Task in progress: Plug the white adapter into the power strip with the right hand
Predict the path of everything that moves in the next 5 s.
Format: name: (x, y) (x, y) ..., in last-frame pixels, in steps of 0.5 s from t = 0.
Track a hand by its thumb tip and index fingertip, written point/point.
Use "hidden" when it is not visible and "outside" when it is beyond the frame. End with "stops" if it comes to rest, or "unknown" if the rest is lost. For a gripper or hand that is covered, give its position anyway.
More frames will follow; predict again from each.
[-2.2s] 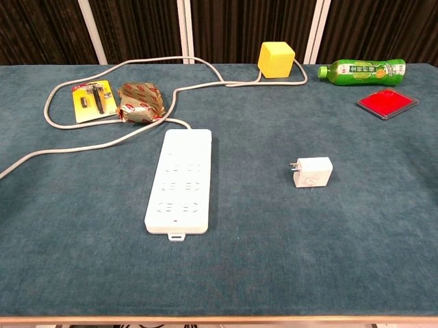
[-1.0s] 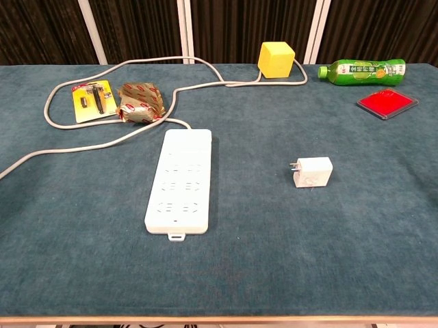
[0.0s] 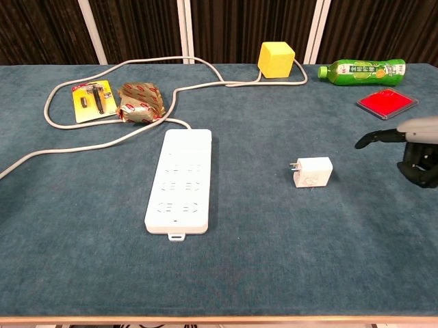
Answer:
white adapter: (313, 172) (313, 172) (313, 172) (305, 171) (296, 169) (287, 169) stops
five-fingered robot hand: (399, 165)/(356, 147) (383, 181)/(341, 165) (372, 183)/(332, 169) (361, 181)/(321, 166) (350, 179)/(310, 163) (335, 166)/(296, 145) (322, 168)/(289, 110) (296, 173)/(271, 113) (282, 174)/(266, 139) (285, 173)/(273, 152) (283, 174)/(274, 158)

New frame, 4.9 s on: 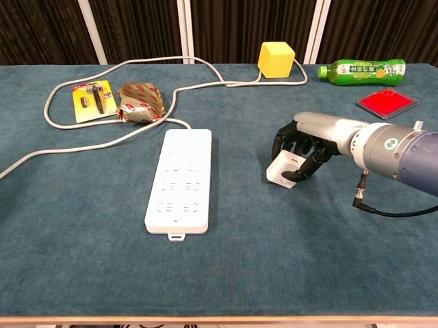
white adapter: (287, 169) (287, 169) (287, 169) (285, 161) (281, 146) (265, 128) (225, 116) (219, 116) (212, 122) (208, 128) (206, 132)
five-fingered robot hand: (283, 174)/(274, 158) (283, 175)/(274, 160) (282, 177)/(275, 162) (280, 169)/(272, 154) (278, 155)/(268, 140) (264, 137)/(252, 124) (221, 124)/(211, 111) (214, 125)/(205, 110) (206, 130)/(199, 114) (201, 137)/(194, 121) (199, 140)/(192, 124)

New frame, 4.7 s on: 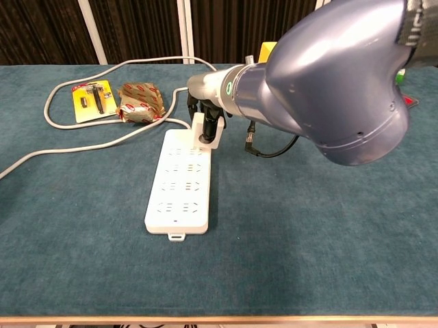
white adapter: (207, 131) (205, 133) (204, 134) (204, 134) (205, 135) (204, 137) (200, 139) (196, 141) (190, 143) stops
white power strip: (181, 182) (181, 182) (181, 182) (181, 182) (181, 182) (180, 183) (178, 185) (176, 187) (173, 191) stops
five-fingered robot hand: (201, 139)/(194, 123) (199, 141)/(191, 125) (197, 141)/(190, 126) (197, 141)/(190, 126) (198, 142)/(191, 127) (197, 145)/(190, 129) (194, 148)/(186, 132) (191, 151)/(182, 134) (186, 154)/(176, 137) (185, 156)/(174, 139) (185, 157)/(172, 140)

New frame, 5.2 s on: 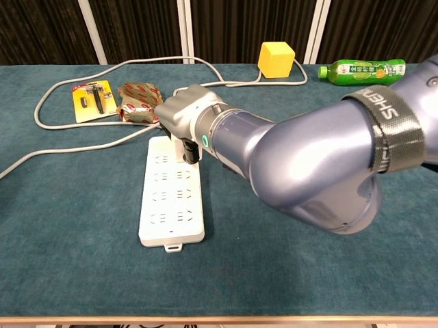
five-fingered robot hand: (185, 158)/(172, 140) (185, 159)/(171, 141) (185, 160)/(171, 143) (185, 162)/(172, 144) (197, 168)/(172, 141) (210, 172)/(169, 121) (240, 132)/(198, 73) (253, 99)/(224, 76) (245, 100)/(220, 95) (223, 113)/(200, 110) (207, 123)/(185, 120)

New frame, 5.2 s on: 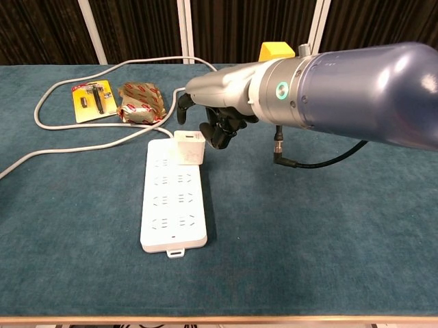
five-fingered robot hand: (203, 126)/(181, 123) (197, 132)/(177, 130) (198, 138)/(179, 136) (198, 139)/(179, 136) (193, 141)/(174, 136) (190, 141)/(170, 135) (191, 143)/(170, 135) (195, 144)/(173, 135) (201, 145)/(177, 136) (202, 148)/(178, 138) (201, 127)/(182, 124)

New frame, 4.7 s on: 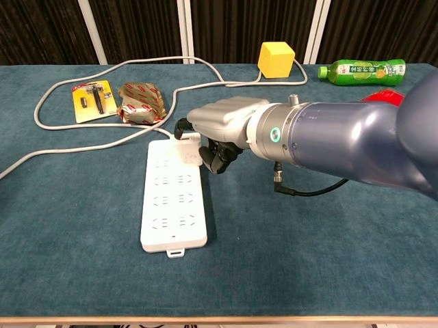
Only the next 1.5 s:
five-fingered robot hand: (202, 150)/(178, 138) (200, 112)/(184, 115) (250, 49)/(237, 2) outside

